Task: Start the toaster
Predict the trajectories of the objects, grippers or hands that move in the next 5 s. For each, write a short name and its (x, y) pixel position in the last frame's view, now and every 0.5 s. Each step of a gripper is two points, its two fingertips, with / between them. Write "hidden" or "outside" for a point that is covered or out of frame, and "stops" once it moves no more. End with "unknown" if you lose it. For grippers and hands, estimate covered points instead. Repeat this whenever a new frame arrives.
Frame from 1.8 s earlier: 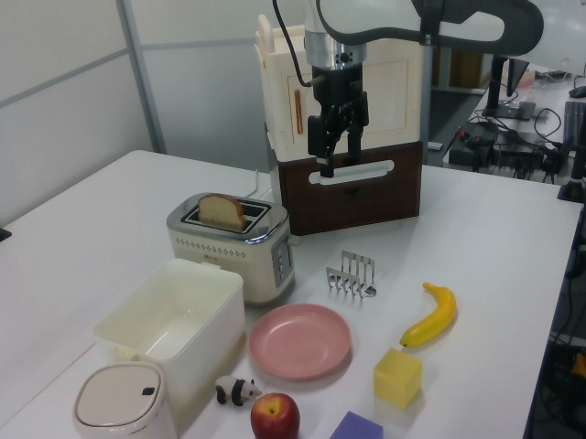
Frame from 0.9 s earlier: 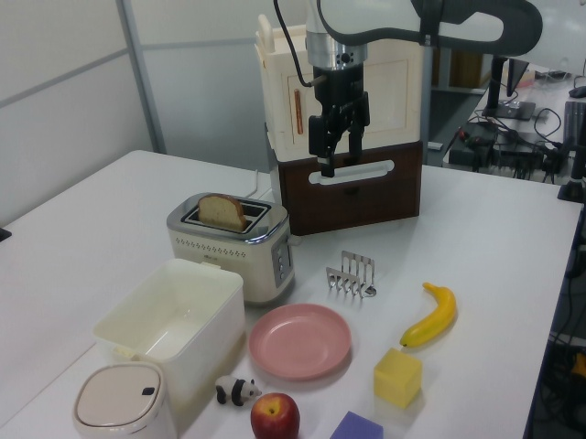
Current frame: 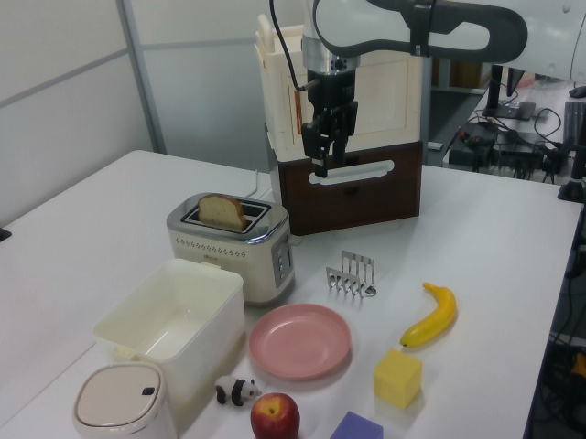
gripper: (338, 162)/(321, 175) (330, 173)/(330, 173) (316, 191)/(315, 191) (316, 201)/(315, 202) (313, 206)/(313, 206) (314, 216)/(314, 217) (309, 218)/(309, 218) (300, 224)/(300, 224) (299, 225)/(299, 225) stops

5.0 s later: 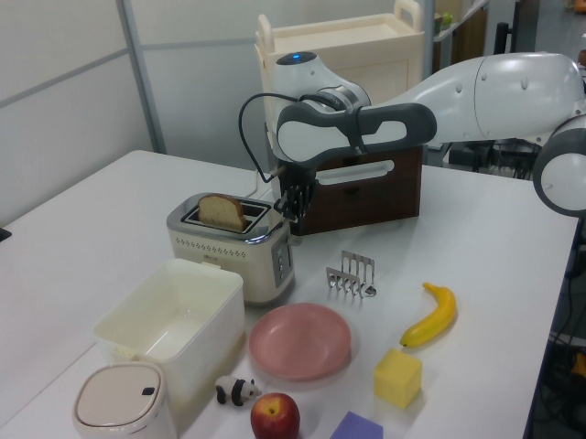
toaster lever: (295, 241) (295, 241) (295, 241) (295, 242) (295, 249) (296, 259) stops
slice of bread: (223, 216) (223, 216) (223, 216) (223, 216) (223, 223) (224, 233) stops
gripper: (297, 229)/(297, 229) (298, 233)/(298, 233) (299, 236)/(298, 236) (301, 239)/(301, 239) (300, 244)/(300, 244) (301, 254)/(301, 255) stops

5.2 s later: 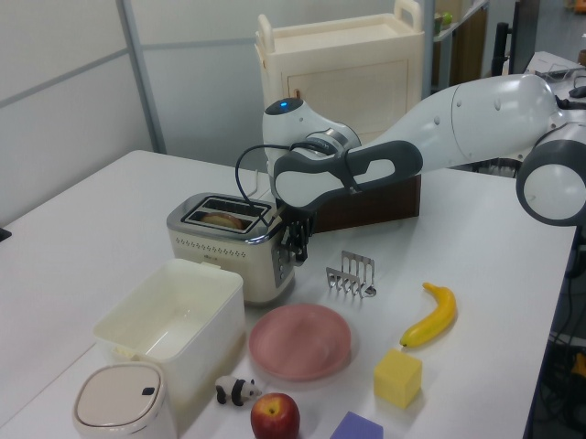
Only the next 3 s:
toaster lever: (297, 262) (295, 247) stops
slice of bread: (224, 234) (222, 221) stops
gripper: (302, 258)/(301, 259) (301, 239)/(299, 242) (299, 219)/(297, 222) (327, 206)/(313, 222) (351, 163)/(328, 191) (352, 163)/(329, 190) (354, 157)/(330, 183)

